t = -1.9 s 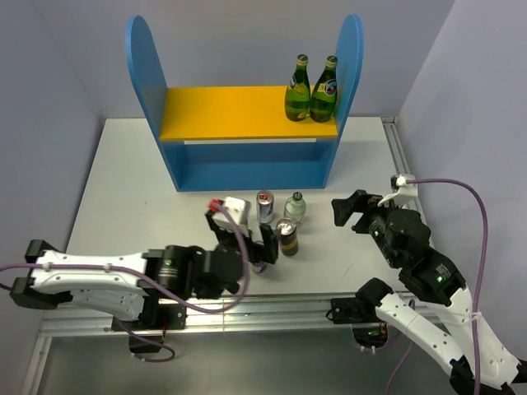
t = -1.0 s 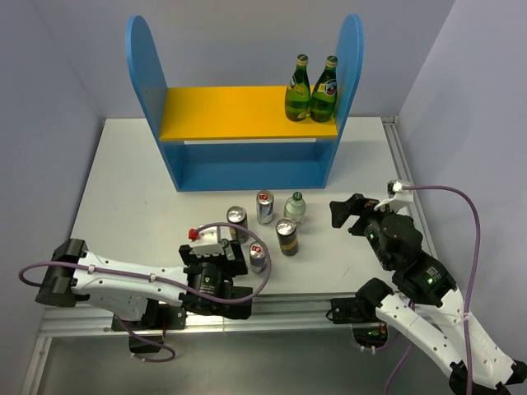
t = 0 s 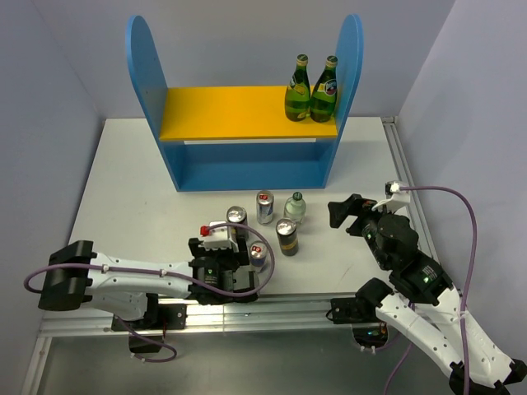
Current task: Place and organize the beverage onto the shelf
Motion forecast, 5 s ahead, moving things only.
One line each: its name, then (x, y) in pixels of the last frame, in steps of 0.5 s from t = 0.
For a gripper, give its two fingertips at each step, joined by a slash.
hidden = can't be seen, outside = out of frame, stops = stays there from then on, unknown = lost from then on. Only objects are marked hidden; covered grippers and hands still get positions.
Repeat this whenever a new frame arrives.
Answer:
robot's left gripper: (210, 240)/(239, 237) (220, 233)/(230, 232) (218, 234)/(227, 233) (211, 224)/(221, 223) (183, 141)/(194, 140) (168, 60)/(180, 59) (162, 69)/(171, 68) (159, 66)/(182, 63) (160, 68)/(194, 65) (206, 94)/(243, 102) (269, 180)/(295, 192)

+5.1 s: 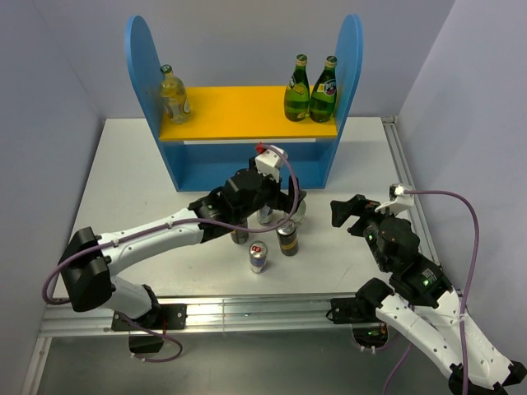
clear glass bottle: (295, 209) (295, 209) (295, 209) (295, 209) (295, 208) (288, 193) (281, 178) (270, 156) (236, 130) (206, 106) (202, 100)
robot's left gripper: (279, 179)/(305, 192) (292, 192)/(317, 205) (295, 190)/(318, 201) (293, 191)/(311, 199) (295, 191)/(303, 194) (295, 191)/(302, 194) (284, 183)/(292, 187) (267, 133)/(277, 137) (219, 88)/(231, 89) (199, 78)/(210, 79) (192, 72)/(202, 72)

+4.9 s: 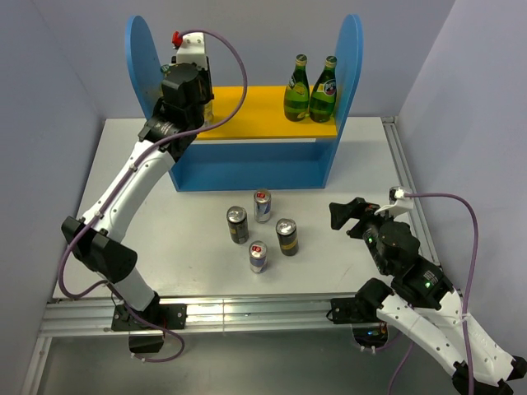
black and yellow can: (238, 225) (238, 225) (238, 225) (238, 225) (238, 225) (238, 225) (234, 222) (214, 206) hidden hidden hidden
robot's left gripper: (192, 72)/(202, 72) (185, 67)/(208, 65) (172, 65)/(209, 61) (190, 164)/(224, 165) (204, 219)/(232, 220) (221, 219)/(247, 221) (227, 212)/(245, 212) (200, 198)/(218, 195) (185, 172)/(201, 167) (184, 155)/(200, 149) (183, 151)/(199, 144)
robot's right gripper: (331, 202)/(357, 207) (331, 202)/(357, 207) (331, 202)/(357, 207) (330, 202)/(356, 207) (320, 207)/(346, 211) (318, 208)/(345, 211) (317, 208)/(344, 211) stops

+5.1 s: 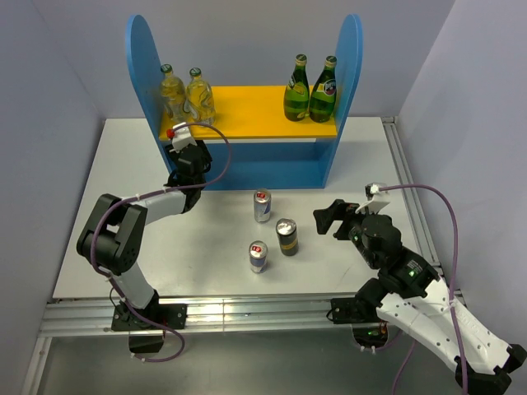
robot's left gripper: (183, 151)/(199, 145) (183, 151)/(199, 145) (185, 159)/(200, 151) (185, 161)/(199, 151) (183, 166)/(195, 155) (183, 167)/(197, 156) (189, 181)/(206, 175) (190, 171)/(206, 167) (186, 164)/(202, 158) (178, 164)/(194, 156) (178, 161)/(193, 153)

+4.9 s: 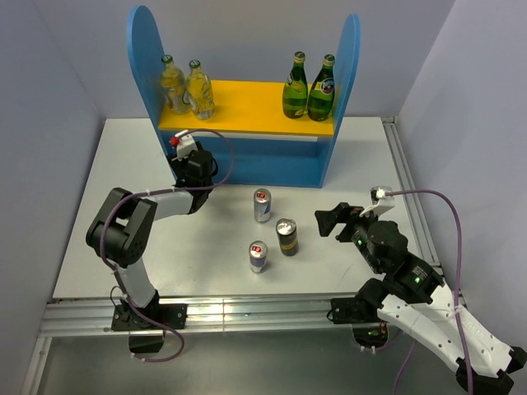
black and yellow can: (287, 237) (287, 237) (287, 237) (287, 237) (287, 237) (287, 237) (286, 236) (281, 232) (237, 189) hidden hidden
robot's left gripper: (178, 161)/(193, 153) (174, 159)/(197, 147) (173, 160)/(197, 148) (181, 151)/(209, 142) (250, 204)/(274, 219) (275, 230)/(296, 247) (277, 225)/(300, 241) (279, 223)/(294, 232) (231, 176)/(251, 179) (196, 170)/(214, 168) (193, 157)/(209, 153)

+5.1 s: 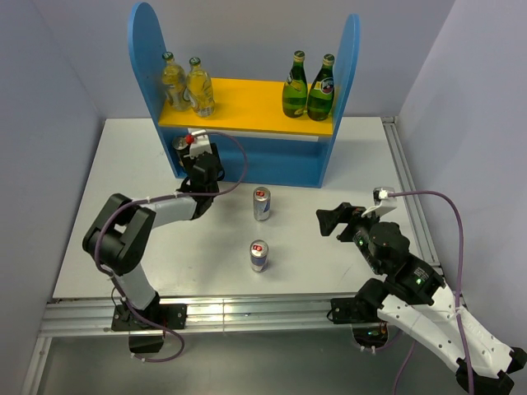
silver and blue can: (262, 203) (262, 203) (262, 203) (262, 203) (263, 203) (265, 204) (267, 201) (275, 187) (284, 174) (287, 174) hidden
robot's left gripper: (192, 157)/(209, 153) (187, 157)/(212, 150) (186, 151)/(211, 142) (188, 147)/(217, 138) (226, 189)/(253, 195) (242, 195)/(266, 203) (261, 191)/(273, 196) (270, 176)/(284, 181) (281, 162)/(295, 167) (284, 162)/(298, 165) (290, 155)/(305, 158)

